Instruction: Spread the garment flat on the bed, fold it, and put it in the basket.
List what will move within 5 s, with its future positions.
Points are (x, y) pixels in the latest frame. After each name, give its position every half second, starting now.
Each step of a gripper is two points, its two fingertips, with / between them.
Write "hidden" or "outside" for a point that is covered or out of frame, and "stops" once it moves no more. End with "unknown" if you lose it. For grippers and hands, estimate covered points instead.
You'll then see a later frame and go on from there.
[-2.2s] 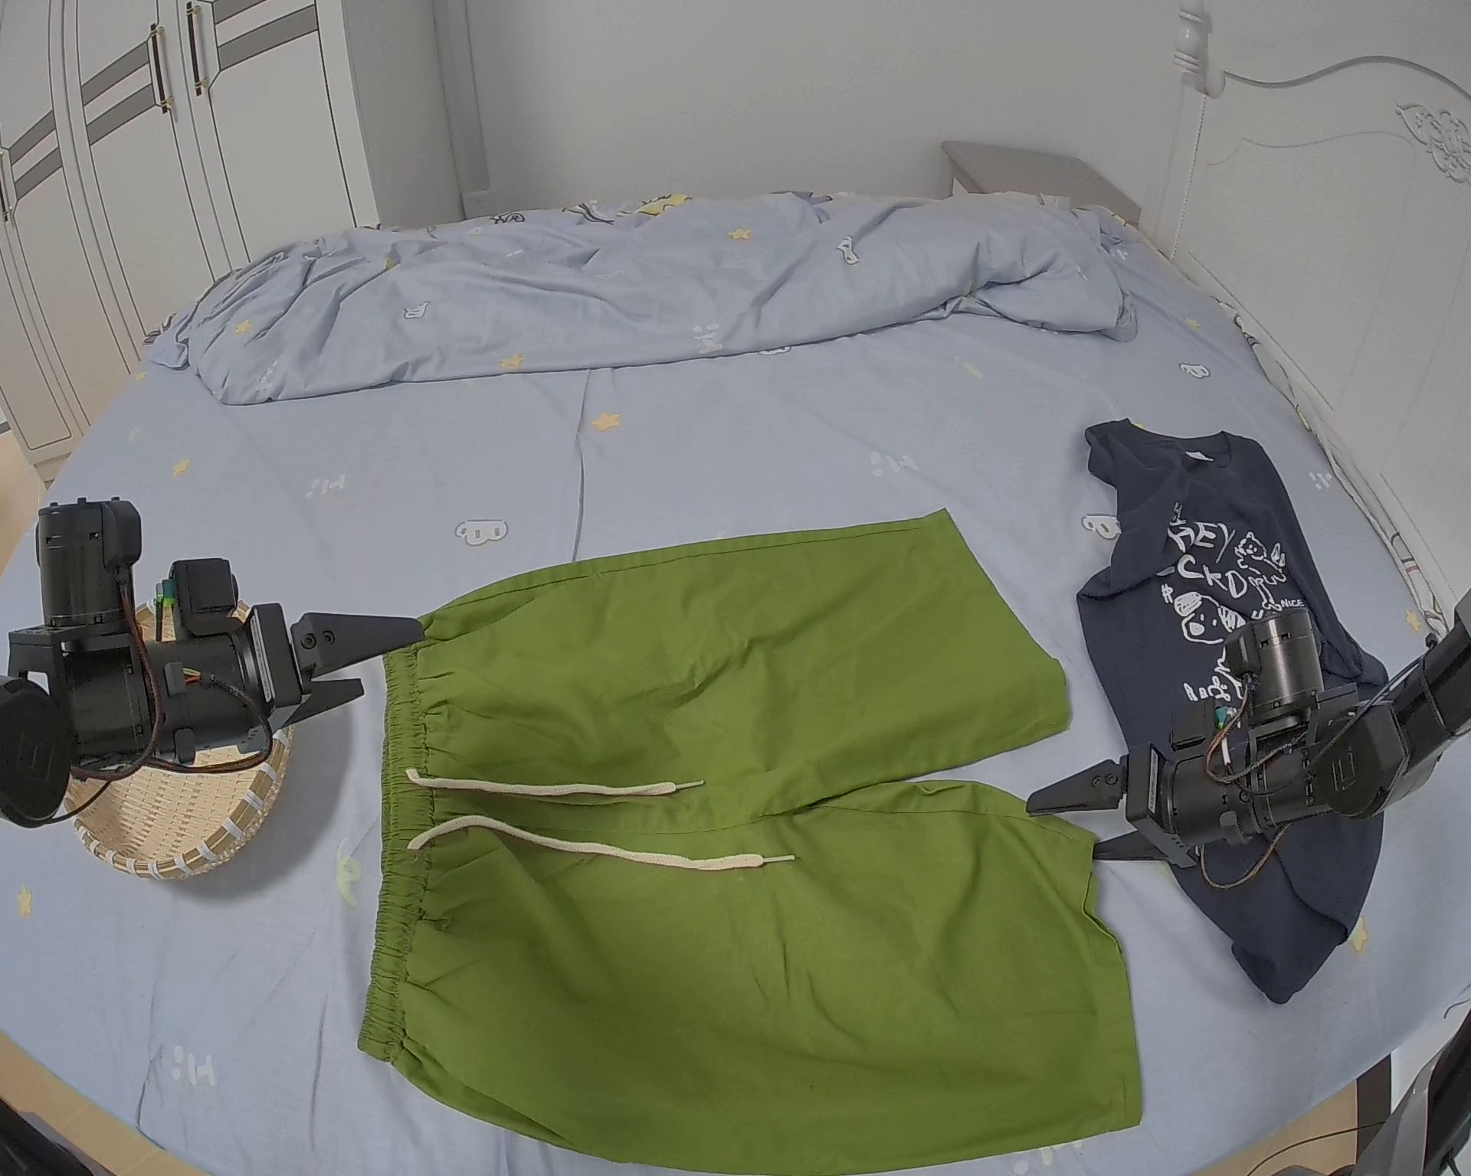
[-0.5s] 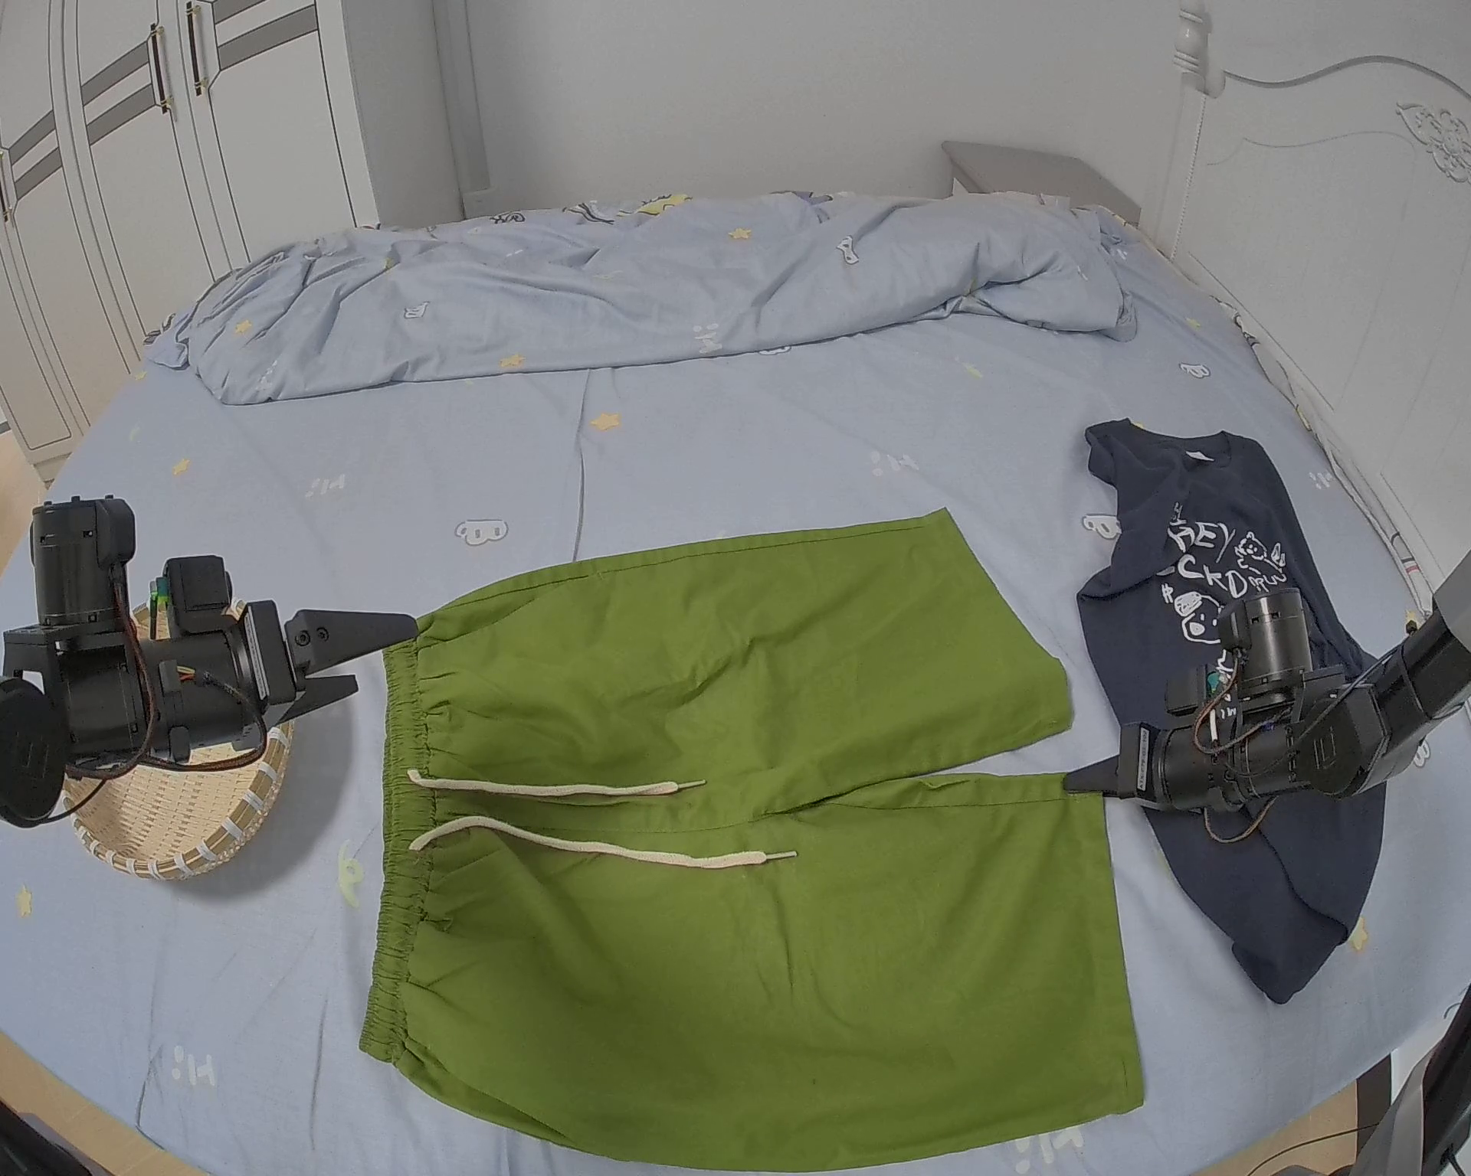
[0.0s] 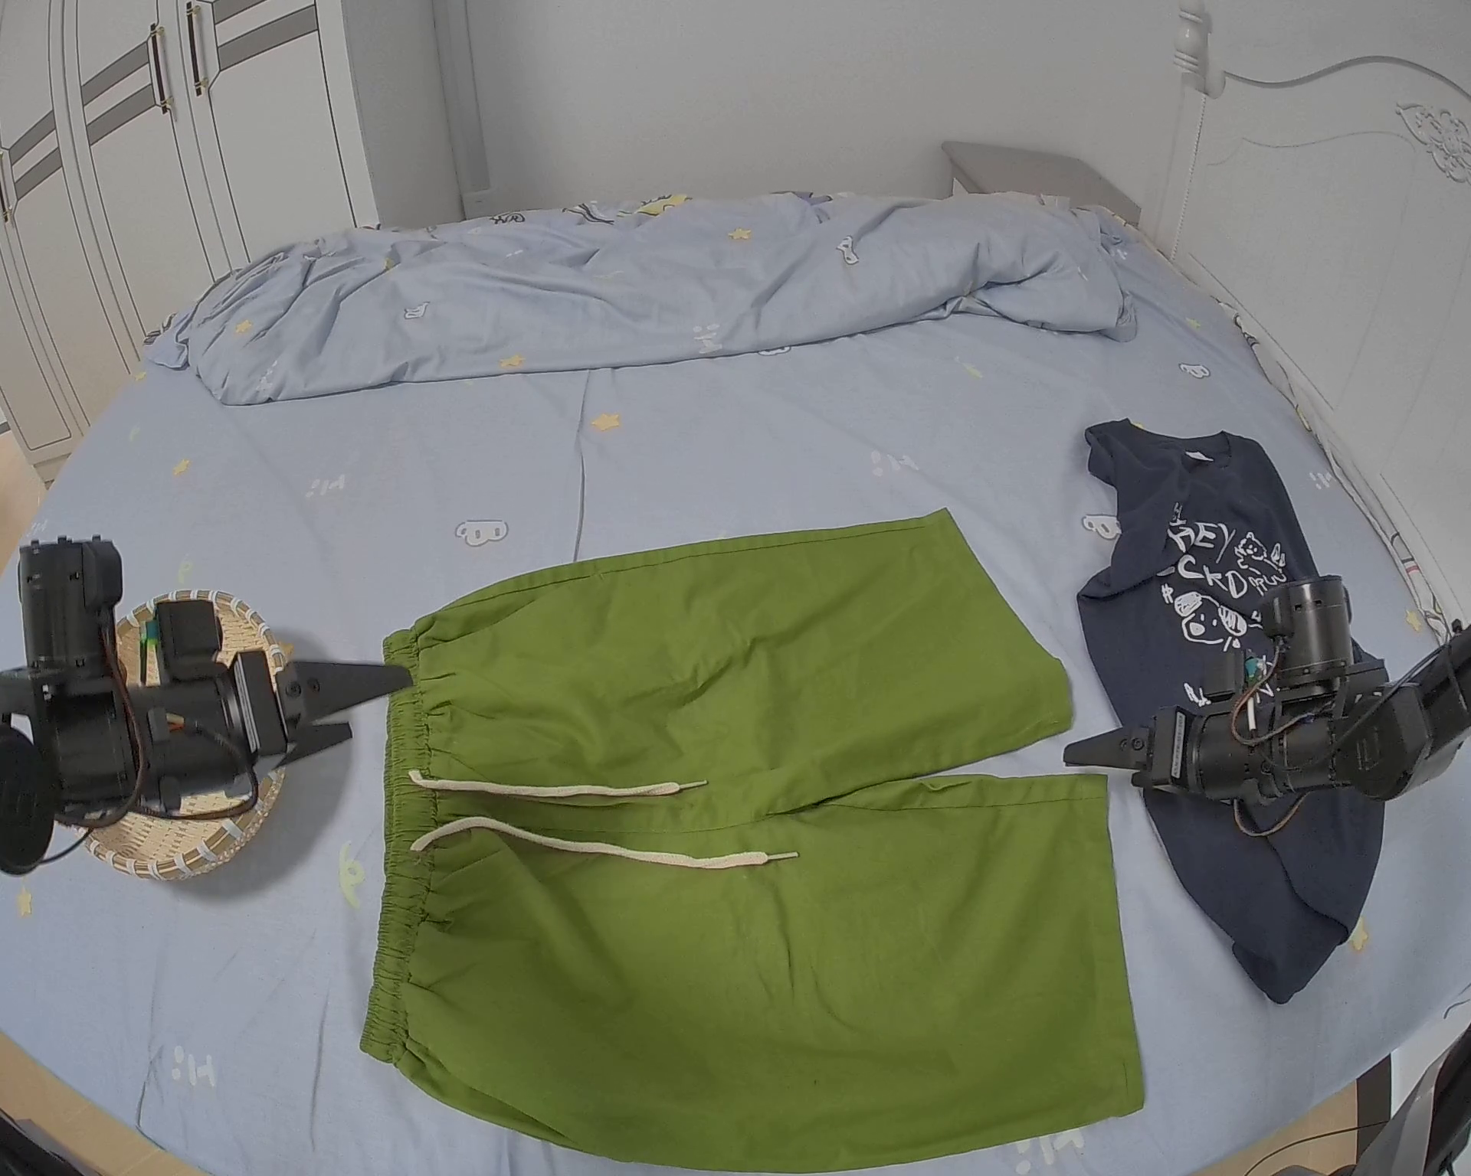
robot's left gripper: (347, 719)/(404, 673) (335, 974)/(399, 964) (350, 1009)/(413, 990) (385, 1017)/(447, 998) (412, 1020)/(460, 992) (399, 1026)/(446, 997) (406, 1024)/(411, 1022) (363, 1024)/(368, 1022) (364, 1027)/(370, 1026) stops
robot's right gripper: (1067, 757)/(1134, 779) (1112, 847)/(1164, 872) (1106, 868)/(1157, 883) (1108, 867)/(1158, 882) (1108, 868)/(1158, 884) (1109, 871)/(1159, 886) (1109, 871)/(1159, 886) (1103, 942)/(1157, 952) (1091, 1098)/(1139, 1090) (1070, 1116)/(1119, 1106) (1055, 1105)/(1097, 1100)

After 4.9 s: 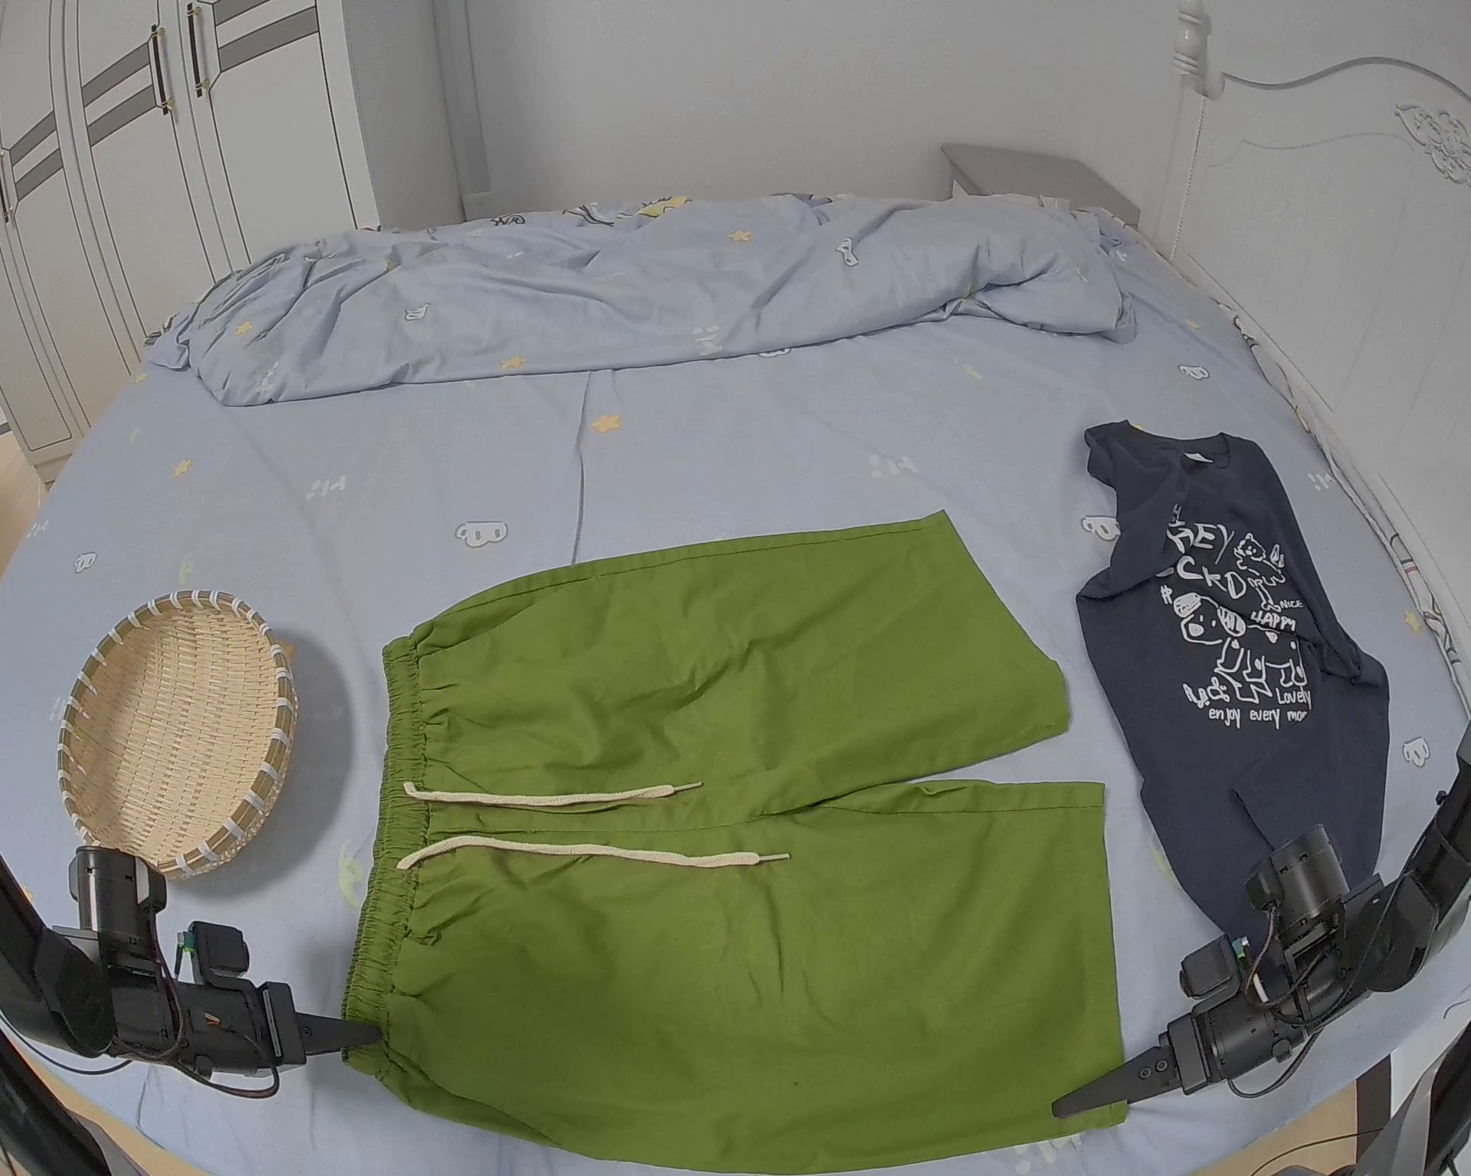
green shorts: (738, 852) (738, 852) (740, 854) (740, 861) (740, 817) (736, 718) (723, 674) stops
robot's left gripper: (371, 1031)/(377, 1030) (371, 1030)/(376, 1029) (369, 1029)/(375, 1028) (369, 1035)/(374, 1034) (352, 956)/(357, 952) (316, 723)/(320, 716) (339, 620)/(344, 612) (346, 631)/(350, 623) (354, 634)/(358, 626) (366, 645)/(371, 638) (374, 645)/(379, 638)
robot's right gripper: (1056, 1107)/(1099, 1101) (1075, 1093)/(1092, 1094) (1100, 1112)/(1103, 1113) (1097, 1138)/(1100, 1138) (1120, 978)/(1122, 979) (1124, 620)/(1128, 624) (1023, 477)/(1029, 481) (996, 461)/(1001, 464) (998, 478)/(1004, 481) (995, 502)/(1000, 504) (988, 525)/(993, 527)

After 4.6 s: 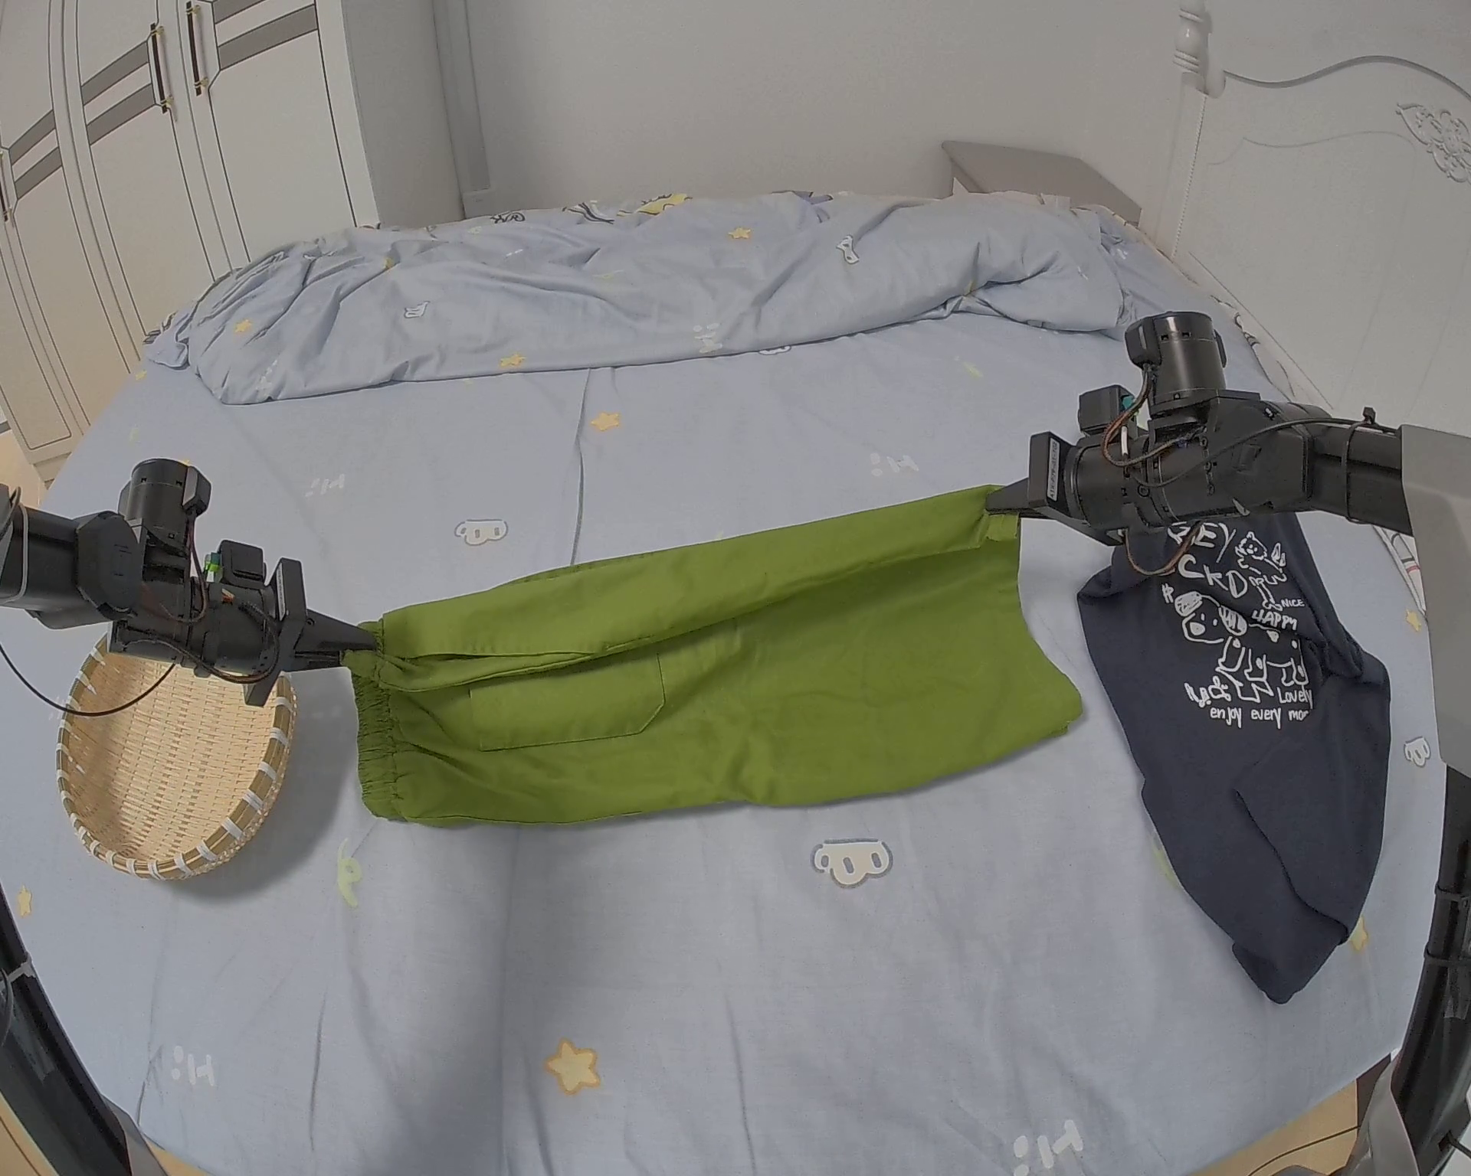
robot's left gripper: (367, 647)/(372, 640) (376, 644)/(381, 637) (386, 639)/(391, 633) (390, 641)/(395, 634) (404, 675)/(455, 608) (419, 595)/(463, 512) (425, 574)/(470, 495) (391, 640)/(447, 580) (370, 665)/(434, 616) (382, 697)/(450, 656) (393, 709)/(458, 663)
robot's right gripper: (994, 505)/(999, 507) (986, 525)/(992, 528) (989, 535)/(994, 537) (987, 545)/(996, 548) (935, 542)/(1015, 570) (959, 566)/(1040, 602) (984, 557)/(1062, 604) (1012, 516)/(1075, 569) (1012, 540)/(1071, 592) (1009, 551)/(1069, 602) (1011, 553)/(1071, 604)

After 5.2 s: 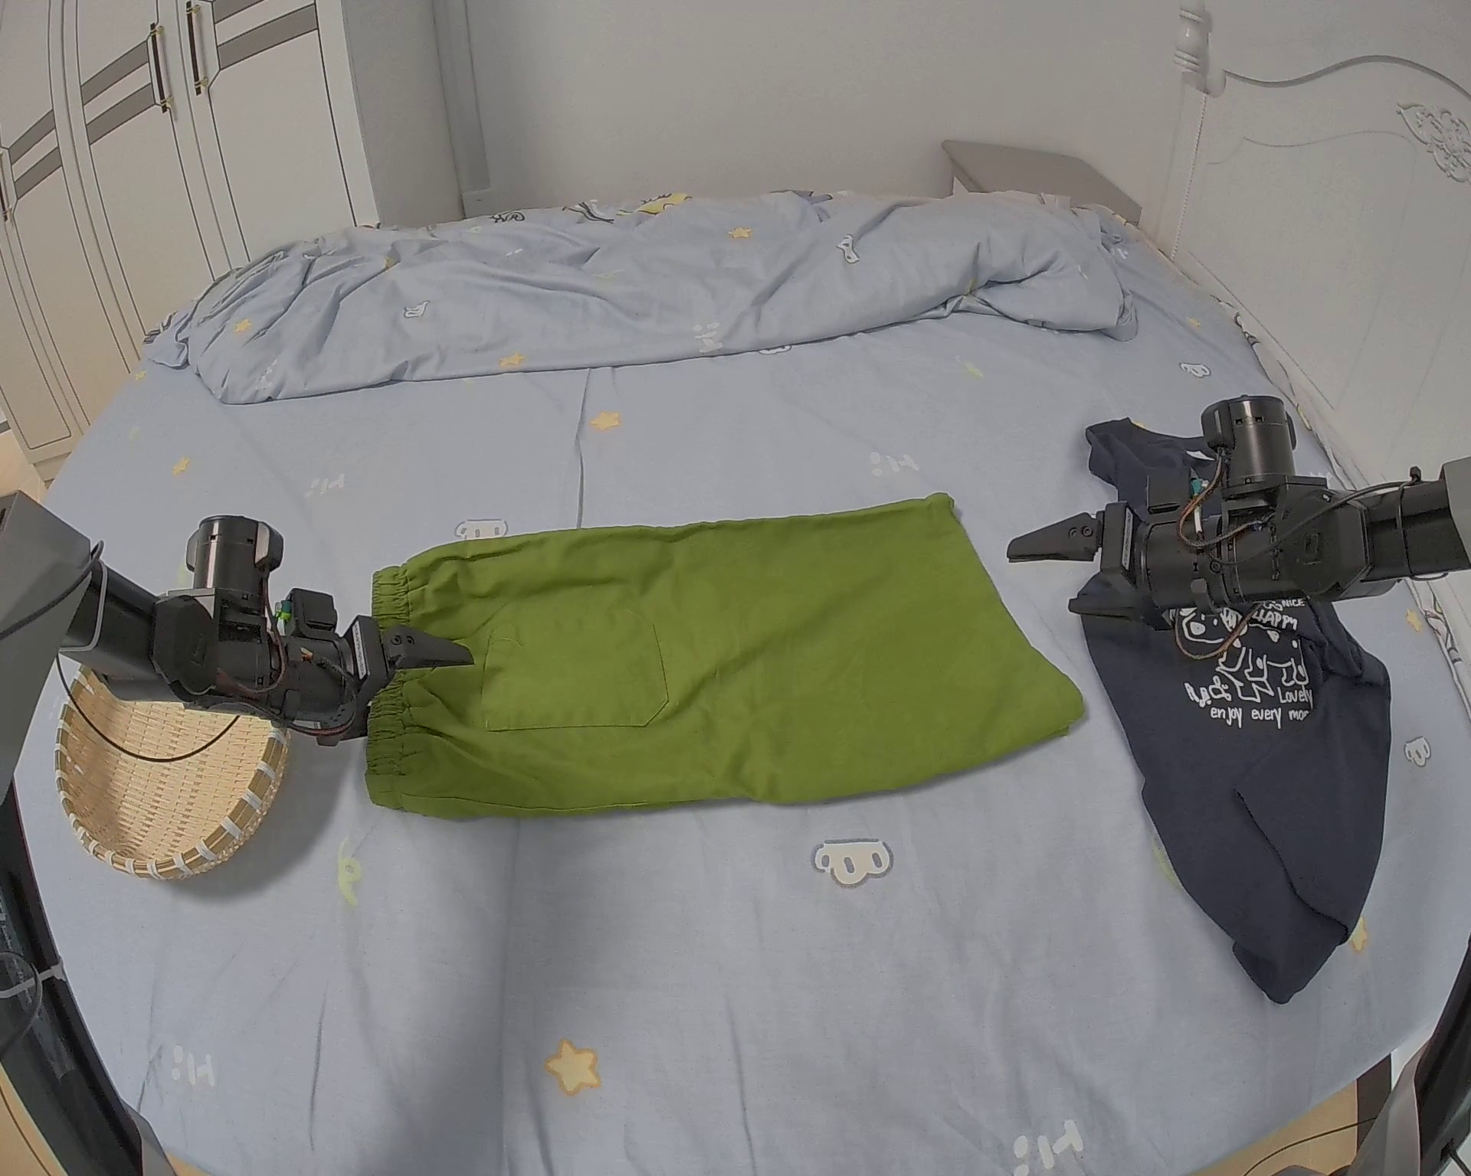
green shorts: (708, 657) (708, 657) (707, 657) (706, 657) (706, 657) (706, 657) (707, 668) (710, 745) (709, 861) (702, 924) (681, 946)
robot's left gripper: (416, 712)/(470, 657) (423, 708)/(463, 666) (438, 684)/(446, 675) (439, 678)/(447, 669) (441, 675)/(449, 667) (441, 675)/(449, 667) (438, 676)/(446, 667) (409, 720)/(417, 711) (367, 886)/(375, 879) (359, 904)/(368, 898) (336, 889)/(345, 885)
robot's right gripper: (1012, 554)/(1071, 604) (1012, 557)/(1071, 607) (1012, 602)/(1074, 639) (1012, 669)/(1072, 695) (997, 693)/(1055, 719) (1023, 712)/(1030, 715) (1029, 714)/(1035, 716) (1082, 778)/(1088, 780) (1140, 977)/(1146, 977) (1144, 1033)/(1160, 1028) (1129, 978)/(1179, 969)

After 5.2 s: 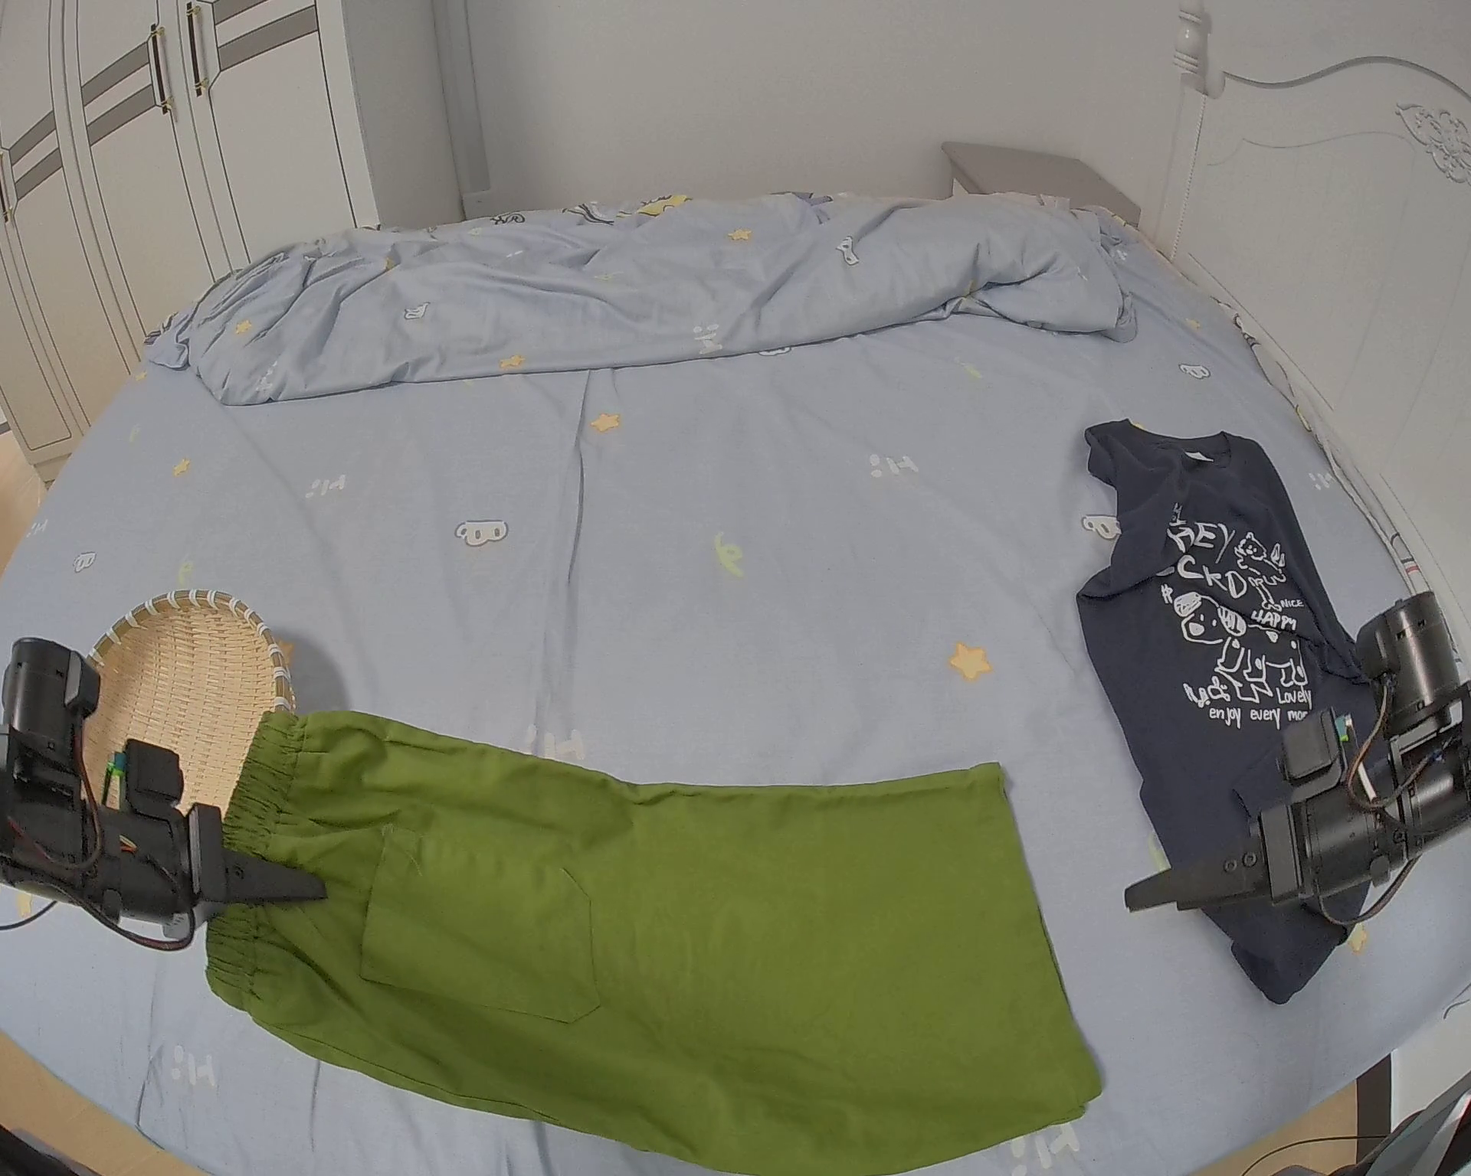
green shorts: (669, 944) (575, 923) (570, 914) (653, 923) (722, 939) (737, 949) (747, 954) stops
robot's left gripper: (311, 886)/(320, 881) (230, 808)/(239, 802) (265, 797)/(280, 795) (476, 830)/(502, 834) (674, 887)/(704, 890) (782, 886)/(812, 888) (806, 911)/(865, 917) (816, 883)/(1007, 888) (650, 876)/(795, 840) (484, 903)/(558, 876) (528, 951)/(605, 932)
robot's right gripper: (1130, 901)/(1180, 902) (1131, 870)/(1183, 881) (1131, 875)/(1183, 884) (1153, 862)/(1203, 873) (1163, 853)/(1213, 866) (1161, 858)/(1211, 870) (1161, 858)/(1211, 870) (1162, 857)/(1213, 869) (1170, 846)/(1218, 857) stops

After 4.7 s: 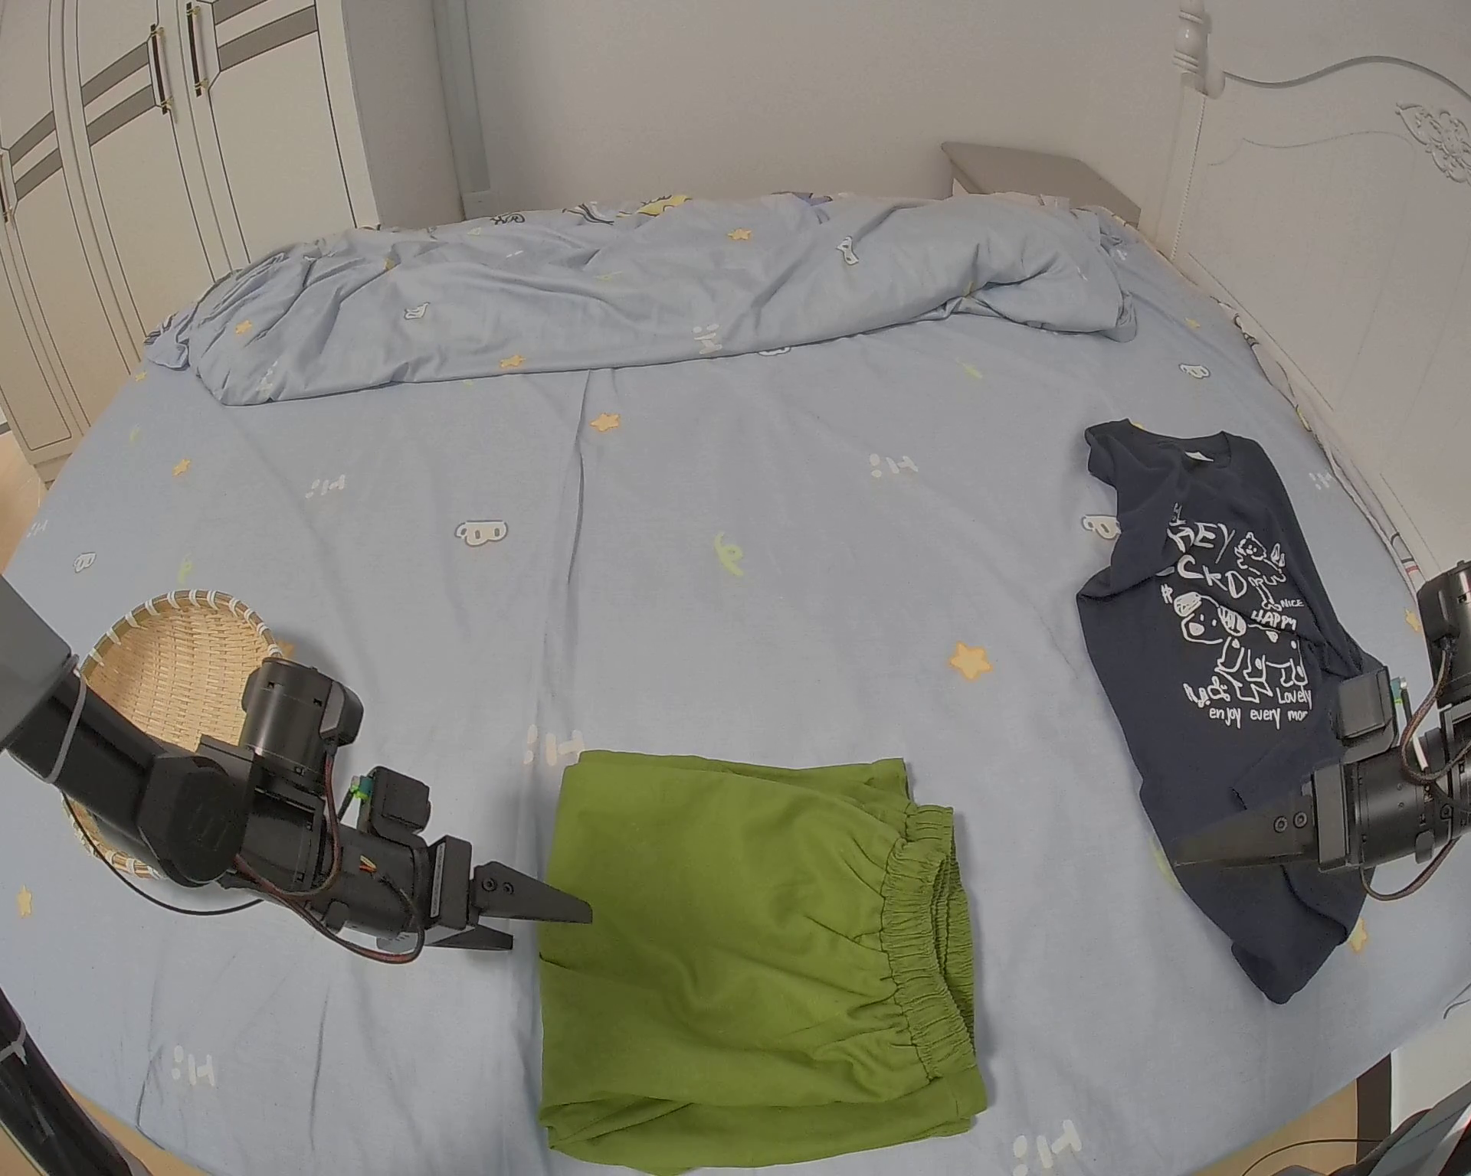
green shorts: (756, 955) (756, 955) (764, 953) (773, 949) (686, 920) (575, 885) (544, 881) (560, 903) (564, 911) (492, 847) (375, 737)
robot's left gripper: (510, 931)/(585, 909) (544, 959)/(623, 941) (631, 970)/(716, 923) (658, 968)/(730, 925) (607, 920)/(615, 915) (497, 833)/(504, 827) (498, 828)/(506, 822) (519, 862)/(527, 857) (528, 903)/(539, 902) (525, 884)/(538, 893) (315, 667)/(326, 673)

